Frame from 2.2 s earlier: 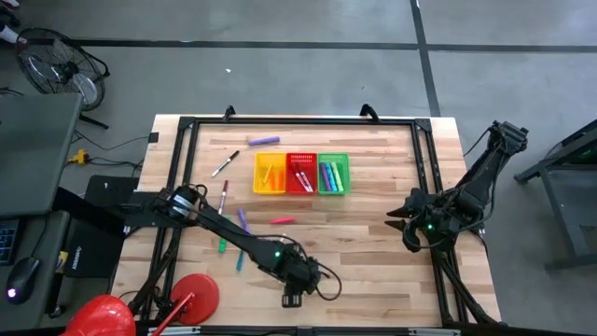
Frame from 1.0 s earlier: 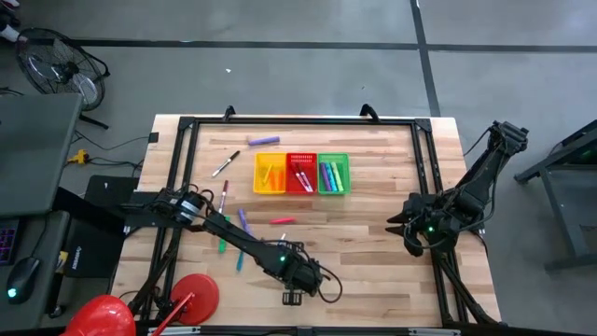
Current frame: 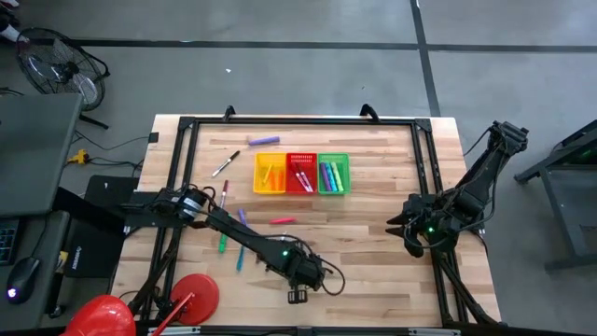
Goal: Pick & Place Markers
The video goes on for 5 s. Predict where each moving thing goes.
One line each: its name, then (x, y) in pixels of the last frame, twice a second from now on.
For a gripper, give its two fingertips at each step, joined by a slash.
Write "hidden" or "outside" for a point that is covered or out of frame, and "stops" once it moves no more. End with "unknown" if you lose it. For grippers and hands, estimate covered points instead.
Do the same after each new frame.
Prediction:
white marker with dark green cap: hidden (301, 262) (302, 227) (303, 191) (302, 172) (299, 171) (298, 174) (300, 174) (302, 175) hidden hidden
robot's left gripper: (299, 268)/(300, 270) (305, 259)/(305, 260) (303, 231)/(304, 232) (309, 183)/(310, 183) (304, 160)/(306, 160) (299, 168)/(301, 168) (298, 169)/(300, 169) (298, 169)/(300, 169) (301, 168)/(306, 168) stops
robot's right gripper: (387, 230)/(388, 224) (386, 229)/(387, 223) (386, 226)/(387, 220) (386, 220)/(388, 214) stops

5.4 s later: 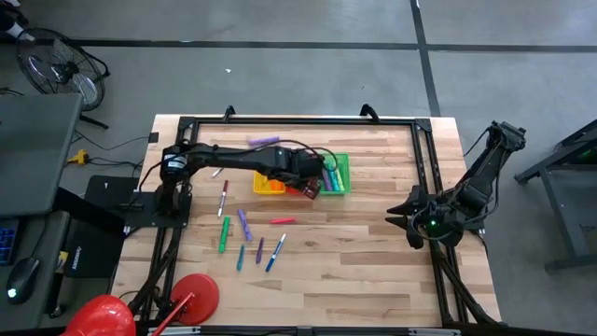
robot's left gripper: (297, 177)/(301, 180) (294, 190)/(299, 193) (316, 205)/(320, 209) (289, 215)/(293, 217) (275, 234)/(279, 236) (277, 241)/(281, 244) (274, 240)/(279, 242) (276, 241)/(281, 243) (286, 243)/(290, 246) (286, 243)/(293, 247) (278, 236)/(287, 241)

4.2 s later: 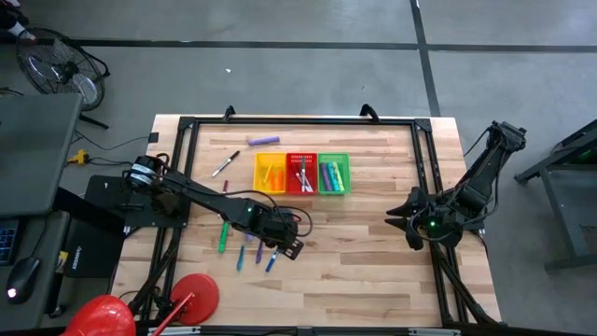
white marker with blue cap: (275, 253) (275, 253) (275, 253) (275, 253) (274, 253) (274, 252) (274, 252) (274, 253) (276, 251) (286, 241) (295, 226)
robot's left gripper: (286, 243)/(290, 245) (286, 242)/(293, 247) (275, 237)/(283, 242) (273, 240)/(281, 246) (273, 242)/(280, 249) (276, 244)/(281, 249) (277, 246)/(281, 249) (279, 247)/(280, 249) (279, 243)/(280, 244) (291, 235)/(292, 236) (302, 215)/(303, 216)

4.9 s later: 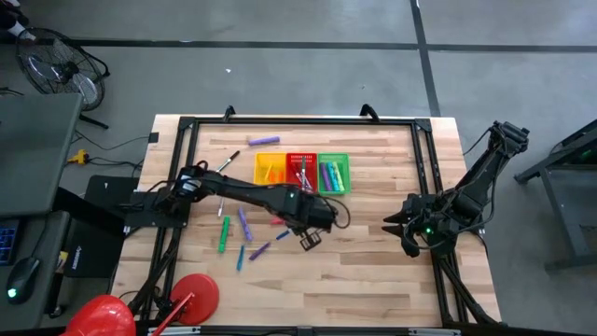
white marker with blue cap: (294, 229) (299, 218) (303, 207) (305, 204) (305, 204) (305, 204) (305, 204) hidden hidden hidden hidden
robot's left gripper: (300, 220)/(301, 221) (305, 196)/(305, 196) (307, 192)/(307, 192) (316, 181)/(316, 181) (316, 172)/(316, 172) (284, 176)/(284, 176) (271, 183)/(271, 183) (271, 188)/(271, 188) (270, 192)/(270, 192) stops
robot's right gripper: (383, 228)/(384, 222) (383, 228)/(384, 222) (382, 227)/(384, 220) (365, 227)/(366, 220) (335, 214)/(337, 207) (320, 215)/(322, 209) (315, 214)/(319, 205) (313, 211)/(319, 199) (311, 213)/(318, 202) (311, 212)/(320, 201) (310, 218)/(319, 208)

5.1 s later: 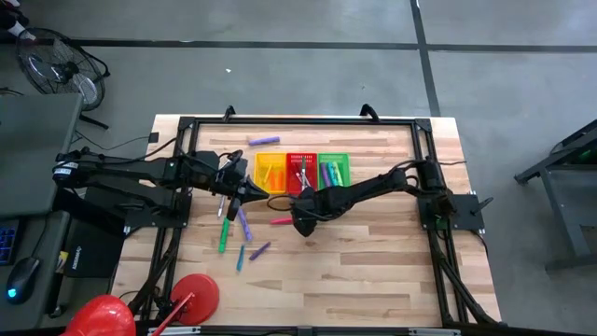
white marker with blue cap: hidden hidden (305, 205) (305, 207) (305, 209) (305, 219) (301, 209) (299, 171) (299, 173) (299, 176) (299, 178)
robot's right gripper: (309, 219)/(319, 210) (310, 223)/(318, 214) (315, 225)/(318, 221) (317, 227)/(318, 225) (316, 227)/(316, 227) (318, 234)/(318, 234) (314, 222)/(314, 222) (308, 189)/(308, 189) (306, 180)/(307, 180) (304, 186)/(305, 186) (305, 189)/(306, 189)

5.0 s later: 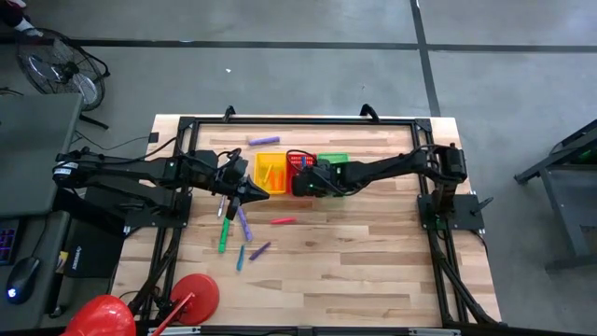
robot's left gripper: (269, 197)/(269, 197) (269, 197)/(269, 197) (269, 197)/(269, 197) (271, 190)/(271, 190) (275, 176)/(275, 176) (261, 150)/(264, 152) (243, 154)/(250, 156) (226, 157)/(234, 161) (224, 159)/(231, 163) (223, 156)/(230, 161) (223, 163)/(230, 168)
robot's right gripper: (305, 189)/(306, 189) (303, 190)/(307, 190) (304, 178)/(309, 176) (340, 176)/(345, 172) (353, 194)/(356, 190) (369, 197)/(371, 192) (371, 201)/(372, 196) stops

